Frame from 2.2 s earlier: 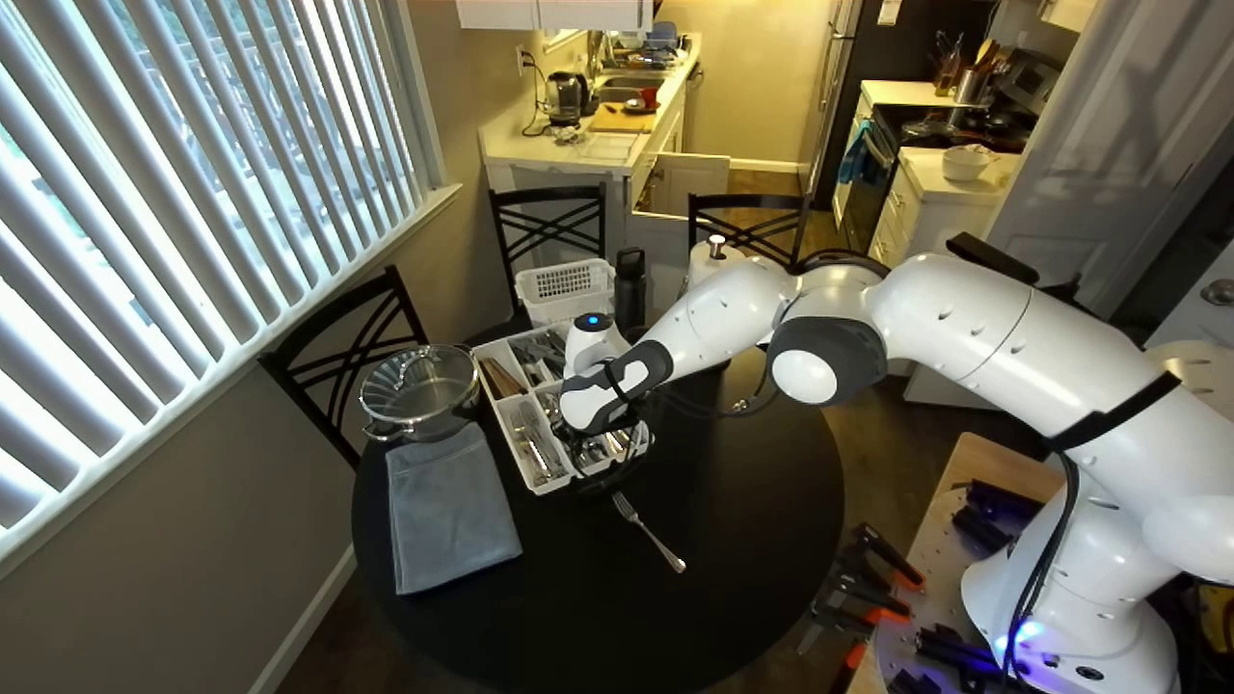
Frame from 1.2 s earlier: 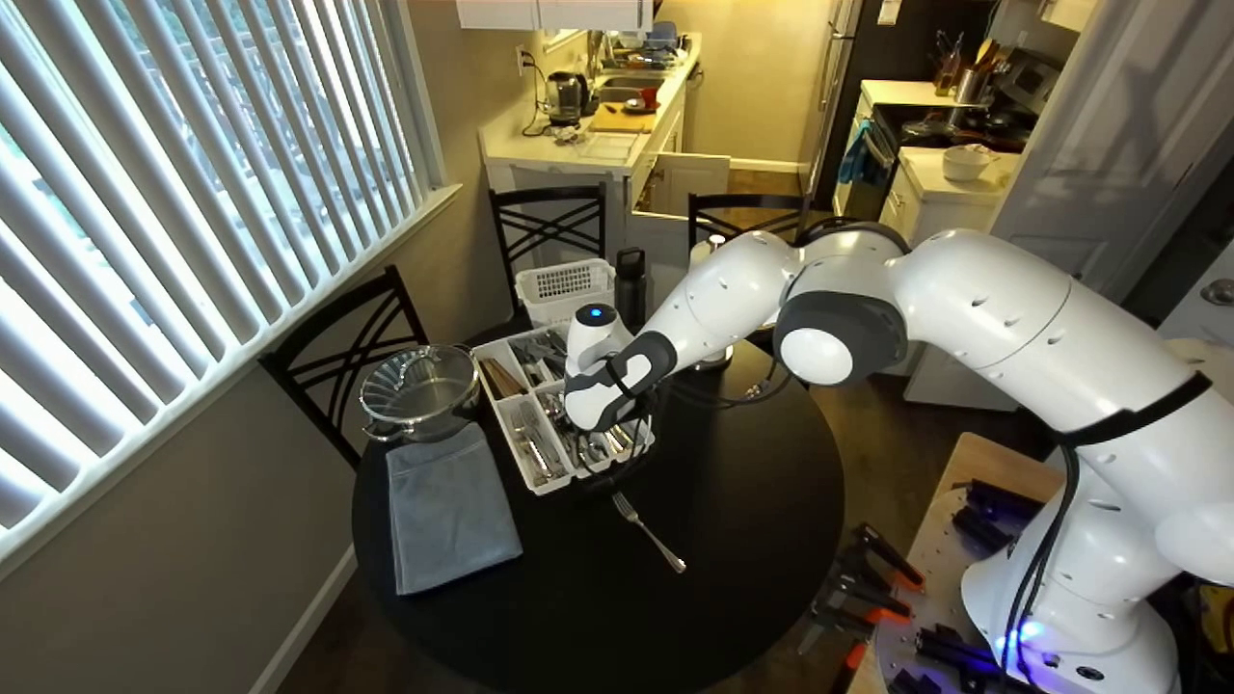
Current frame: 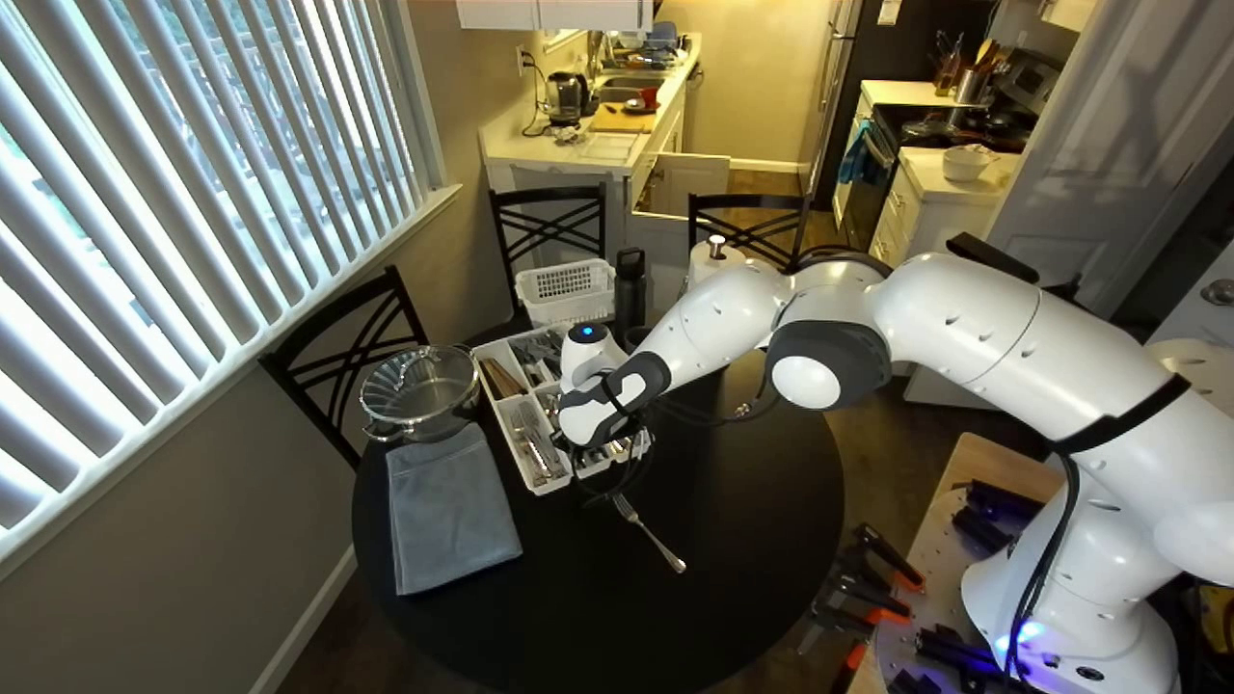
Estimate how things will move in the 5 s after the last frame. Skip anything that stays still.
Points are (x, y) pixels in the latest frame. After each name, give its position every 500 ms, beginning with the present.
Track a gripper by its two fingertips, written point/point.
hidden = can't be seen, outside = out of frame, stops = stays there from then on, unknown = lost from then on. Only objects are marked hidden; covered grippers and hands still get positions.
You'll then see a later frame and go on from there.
gripper: (579, 456)/(579, 456) (576, 439)/(576, 439) (577, 434)/(574, 435) (584, 440)/(568, 443) (572, 447)/(565, 449) (575, 420)/(567, 422) (567, 413)/(559, 416) (578, 420)/(572, 422) (585, 422)/(564, 428) (576, 429)/(562, 433) (571, 439)/(571, 439)

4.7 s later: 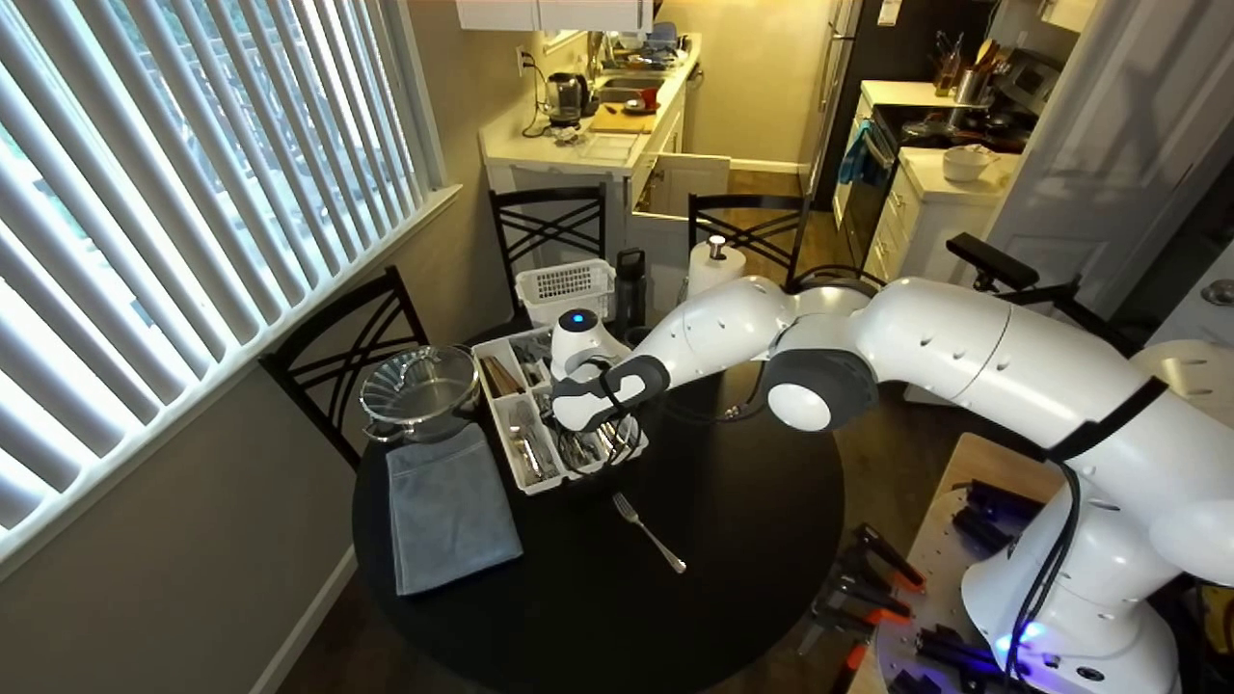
gripper: (572, 433)/(566, 434) (571, 441)/(570, 441) (571, 440)/(571, 441) (578, 437)/(565, 441) (586, 436)/(559, 446) (576, 445)/(566, 448) (575, 435)/(570, 437) (560, 406)/(556, 407) (557, 400)/(553, 401) (565, 415)/(550, 418) (580, 424)/(549, 431)

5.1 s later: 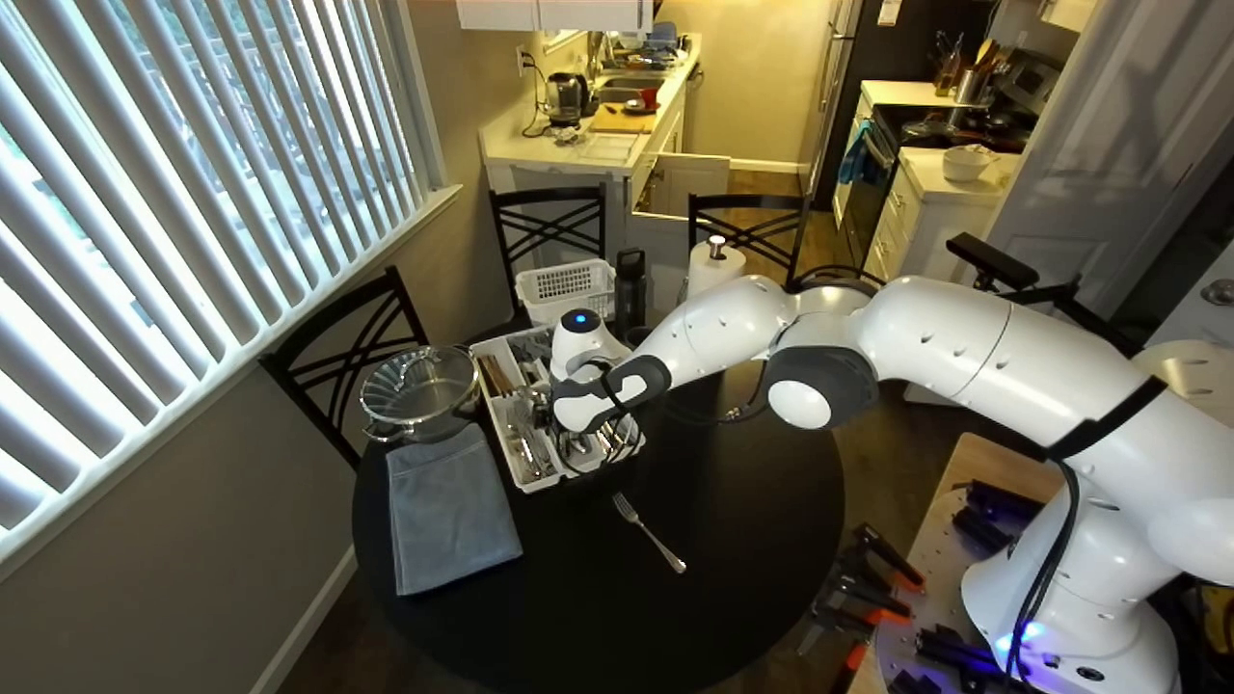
gripper: (579, 424)/(549, 431) (565, 431)/(551, 434) (557, 430)/(556, 430) (561, 429)/(561, 429) (567, 419)/(550, 419) (584, 429)/(559, 431) (582, 435)/(573, 436) (580, 432)/(578, 432) (578, 425)/(576, 426) (580, 414)/(580, 414) (577, 413)/(576, 413)

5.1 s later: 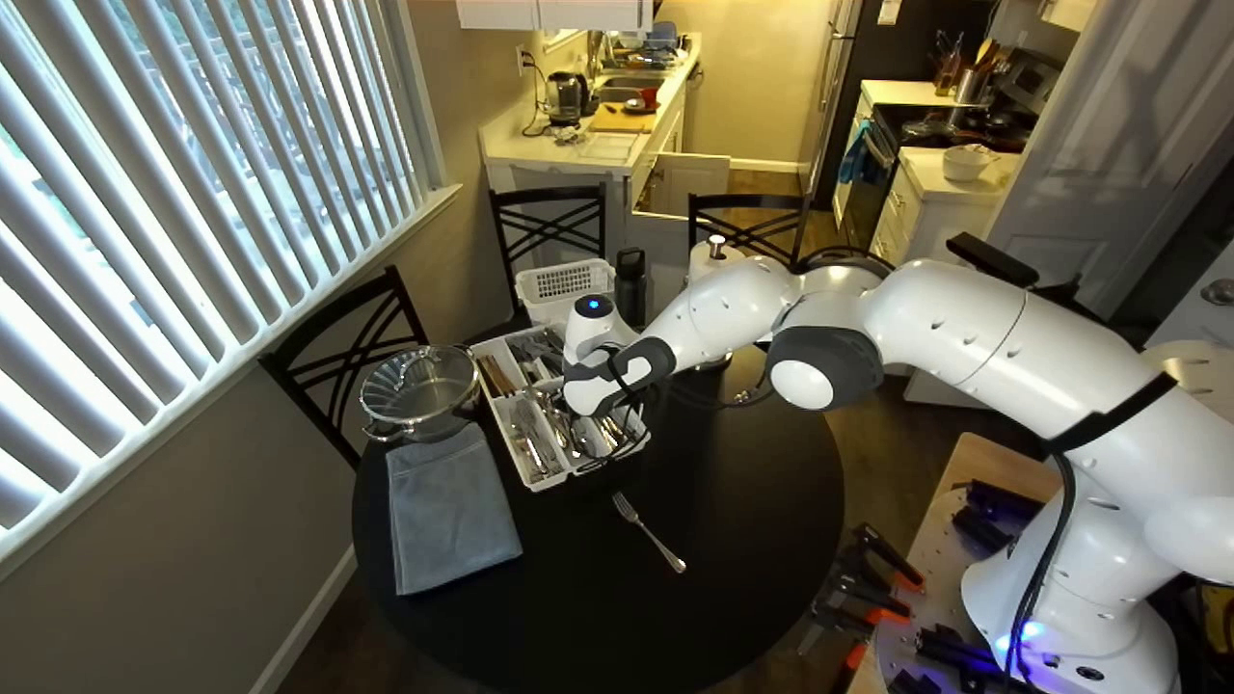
gripper: (577, 417)/(577, 417) (579, 426)/(566, 429) (568, 429)/(568, 429) (566, 426)/(566, 427) (572, 424)/(571, 424) (584, 433)/(567, 437) (589, 431)/(559, 439) (581, 441)/(566, 444) (574, 440)/(568, 442) (565, 411)/(559, 412) (555, 375)/(549, 377)

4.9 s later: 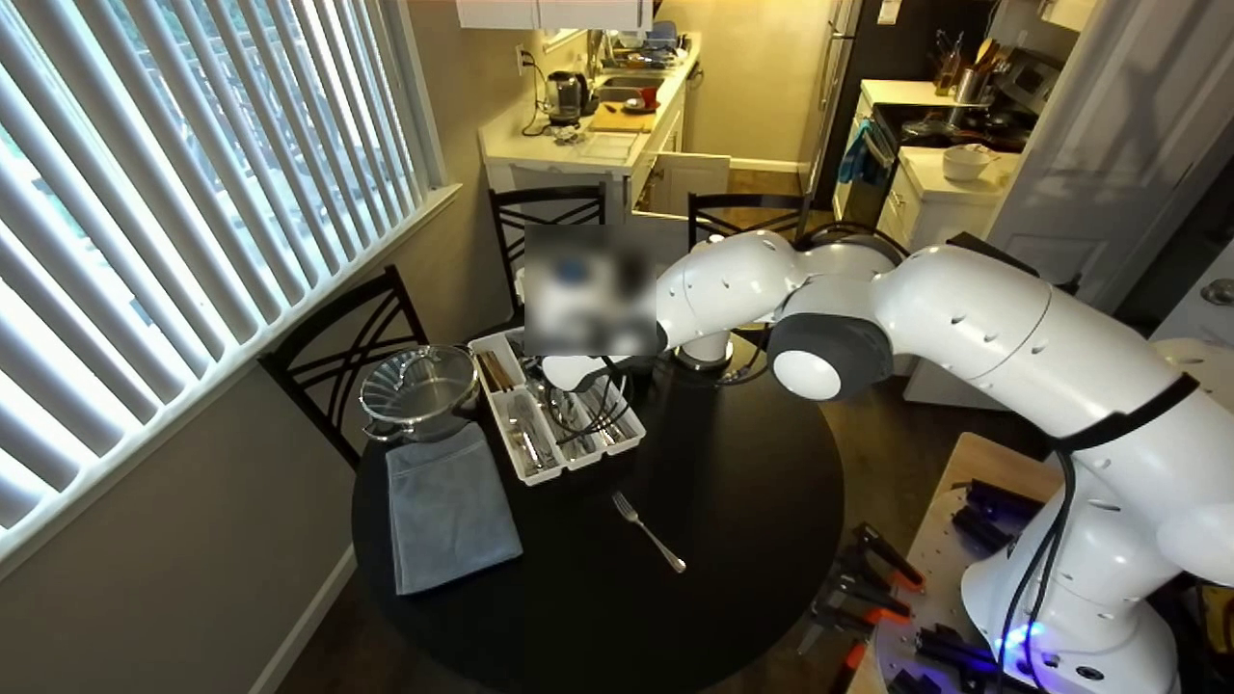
metal spoon: (563, 420) (563, 420) (563, 420) (563, 420) (563, 420) (563, 419) (562, 414) (557, 407) (554, 401) (569, 415) (617, 449)
gripper: (555, 381)/(549, 383) (565, 388)/(559, 390) (579, 418)/(567, 422) (588, 419)/(560, 427) (578, 422)/(564, 425) (573, 430)/(570, 431) (563, 411)/(562, 411) (550, 393)/(549, 394) (552, 392)/(551, 392) (564, 405)/(563, 405) (614, 442)/(613, 443)

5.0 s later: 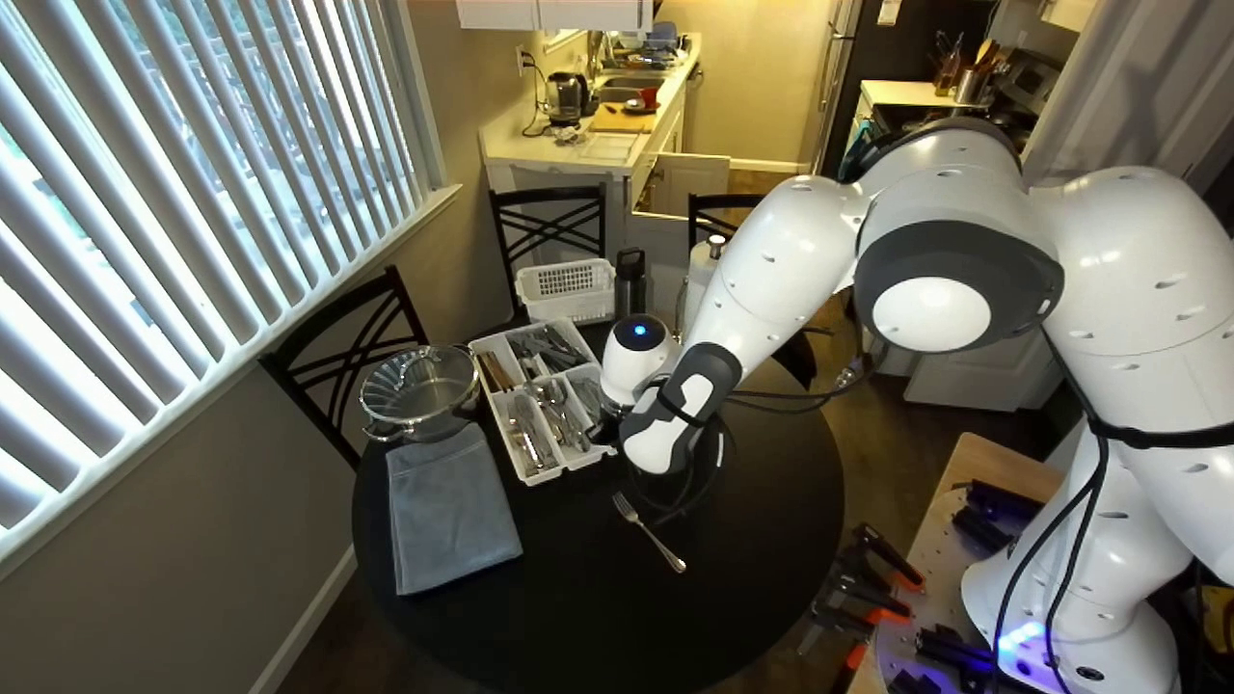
metal spoon: (617, 449) (663, 484) (663, 486) (660, 500) (657, 513) stops
gripper: (614, 442)/(613, 443) (668, 485)/(667, 485) (665, 488)/(664, 488) (666, 516)/(665, 516) (660, 516)/(659, 517) (660, 515)/(658, 516) (662, 499)/(645, 511) (663, 474)/(631, 498) (657, 436)/(622, 457) (637, 397)/(600, 410) (624, 405)/(588, 416)

